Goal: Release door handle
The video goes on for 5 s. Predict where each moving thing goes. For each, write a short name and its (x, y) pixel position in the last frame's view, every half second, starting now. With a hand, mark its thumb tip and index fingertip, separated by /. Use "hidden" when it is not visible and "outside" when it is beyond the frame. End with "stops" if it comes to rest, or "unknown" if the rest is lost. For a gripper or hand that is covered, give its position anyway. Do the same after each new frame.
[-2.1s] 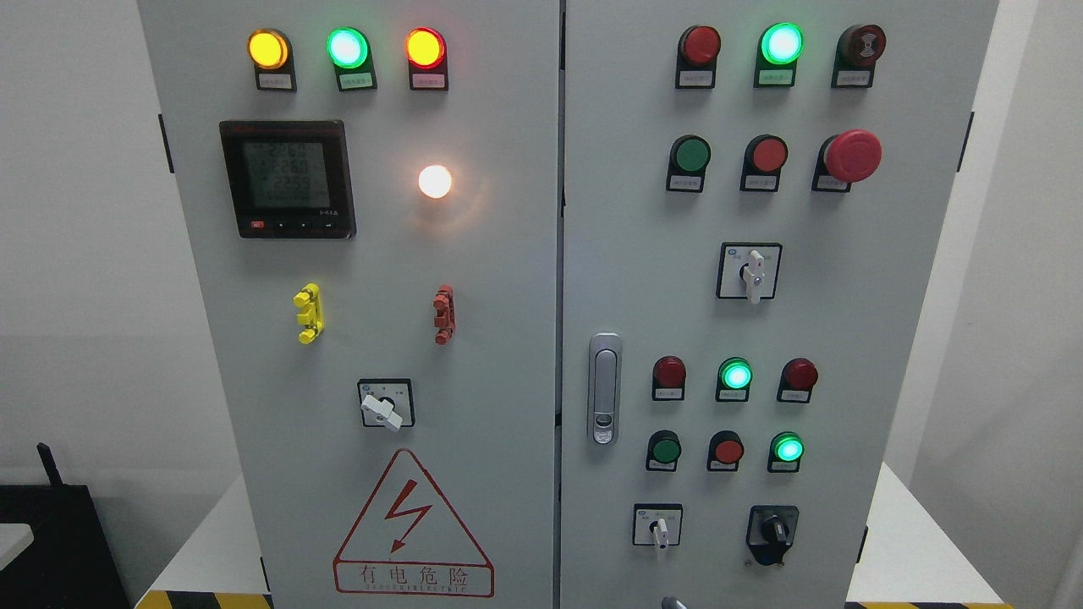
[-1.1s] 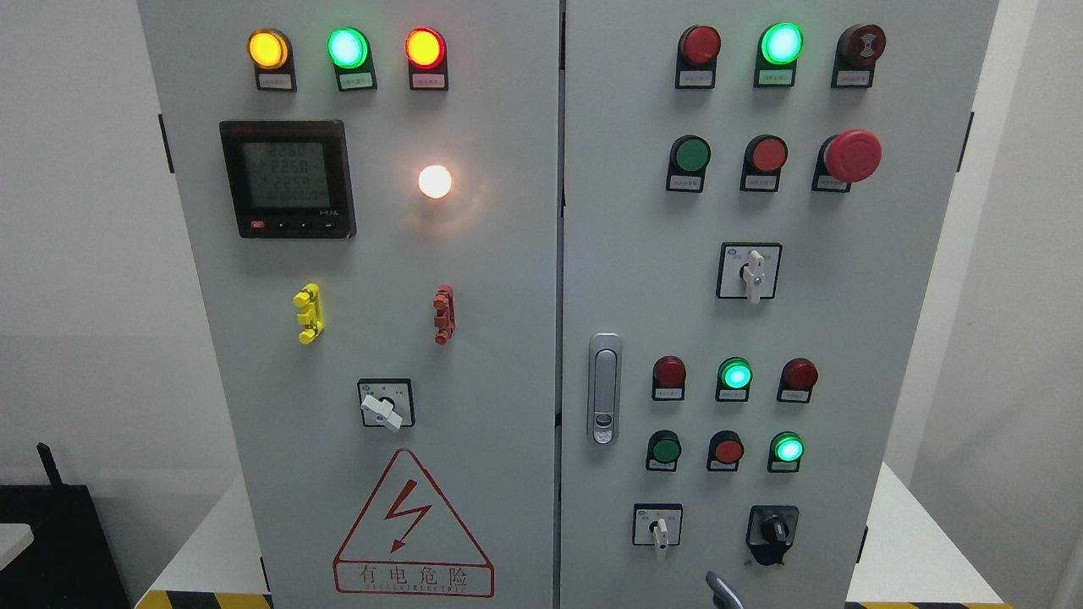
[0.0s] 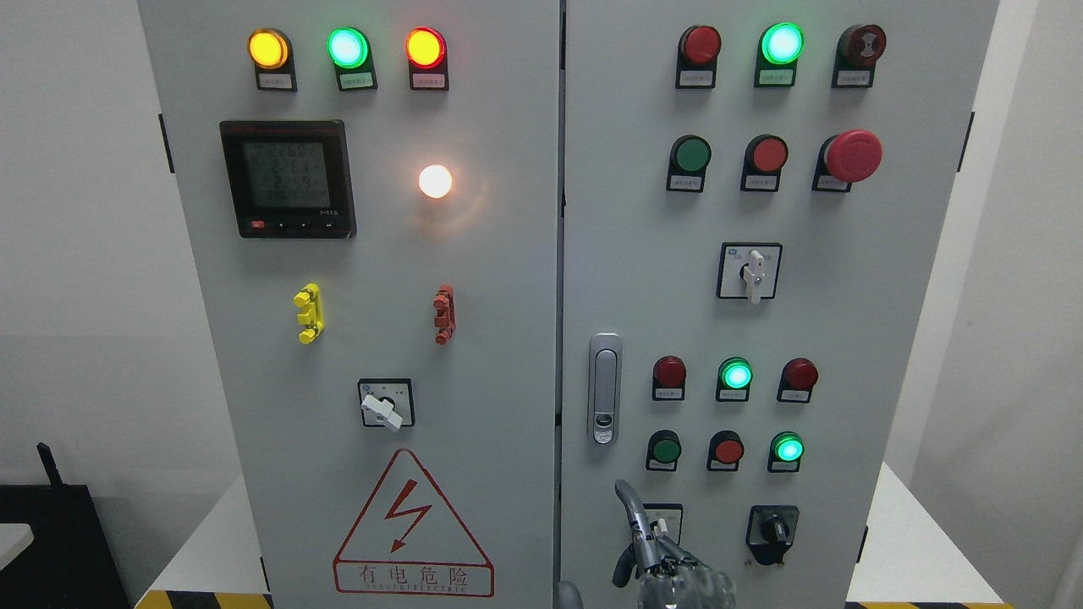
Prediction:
grey robot hand: (567, 585)/(621, 485) (564, 552)/(609, 465) (567, 533)/(607, 450) (572, 526)/(613, 440) (577, 520)/(617, 432) (574, 521)/(613, 433) (571, 522)/(609, 434) stops

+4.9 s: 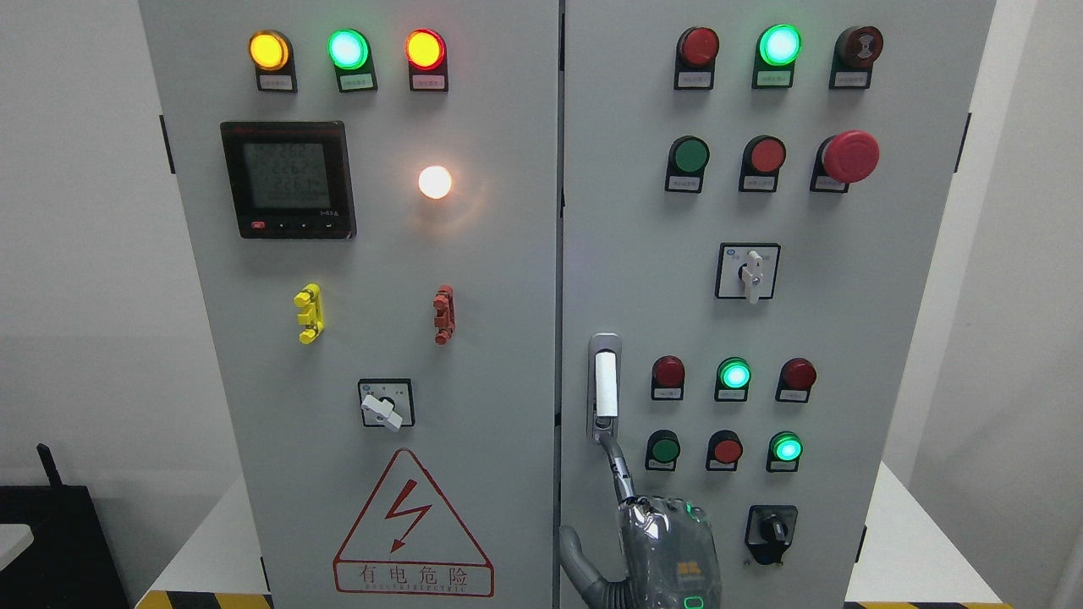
grey robot hand: (569, 529)/(604, 435) (570, 524)/(606, 433) (564, 524)/(601, 443) (574, 518)/(604, 463) (577, 511)/(608, 480) (580, 504)/(612, 497) (583, 486)/(625, 495) (586, 466)/(635, 489) (588, 444)/(639, 473) (585, 431)/(638, 463) (581, 421)/(637, 453)

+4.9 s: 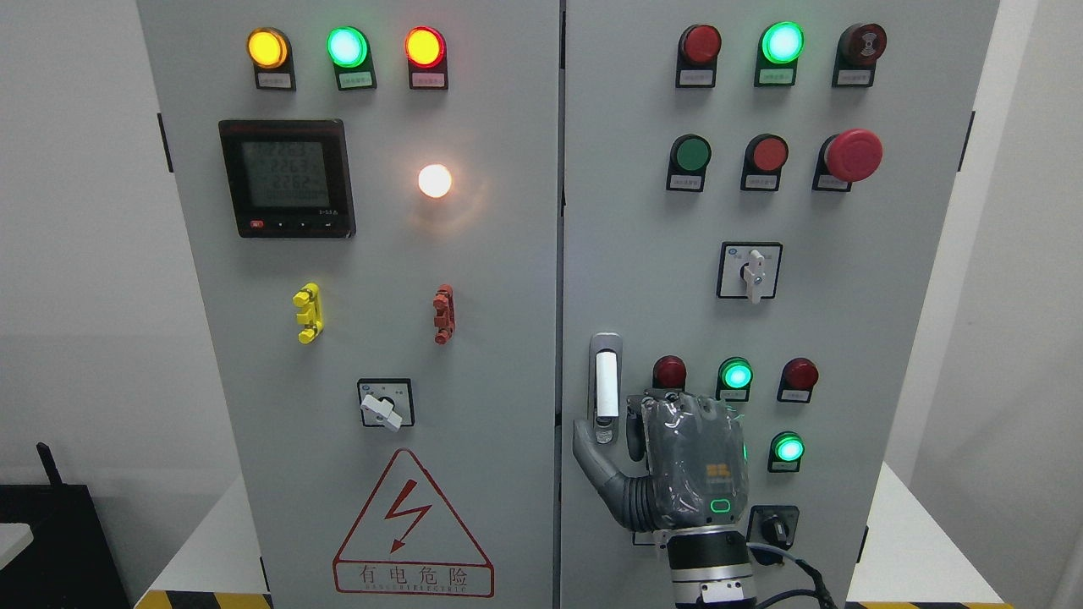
grey robot hand: (580, 421)/(636, 453) (585, 418)/(638, 450) (588, 415)/(639, 449) (592, 413)/(641, 448) (594, 413)/(643, 448) (597, 411)/(644, 448) (600, 410)/(647, 448) (603, 408)/(649, 448) (607, 408)/(652, 450) (612, 408)/(657, 452) (616, 408)/(658, 452)

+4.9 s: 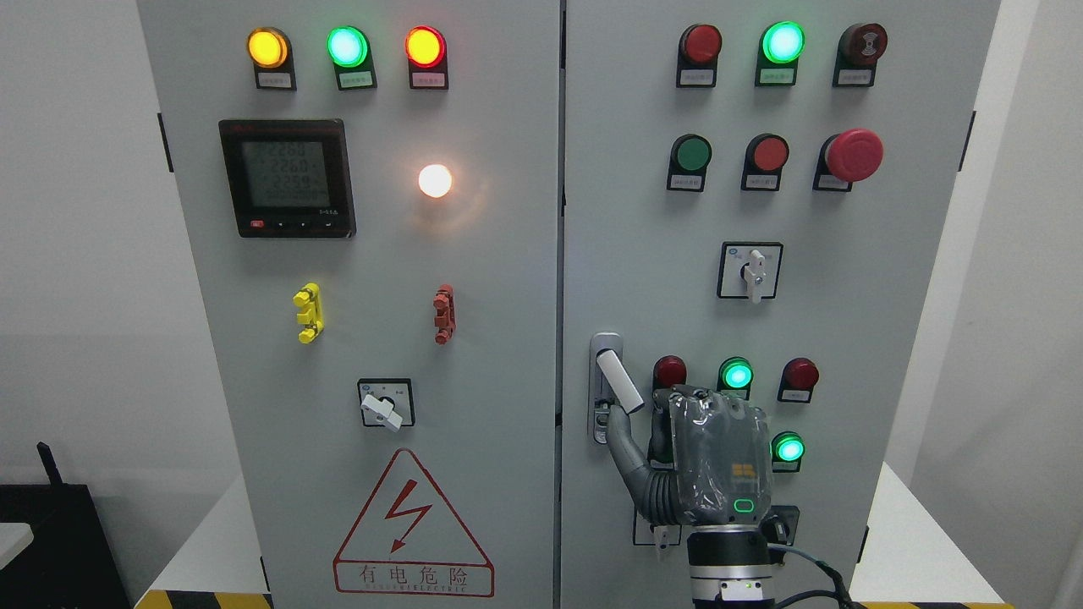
grey robot hand: (616, 408)/(658, 452) (619, 407)/(658, 451) (622, 406)/(659, 450) (626, 404)/(661, 448) (633, 403)/(665, 447) (637, 401)/(673, 442) (641, 397)/(681, 437) (644, 392)/(684, 430) (646, 392)/(686, 431) (648, 401)/(687, 443) (663, 430)/(699, 434)

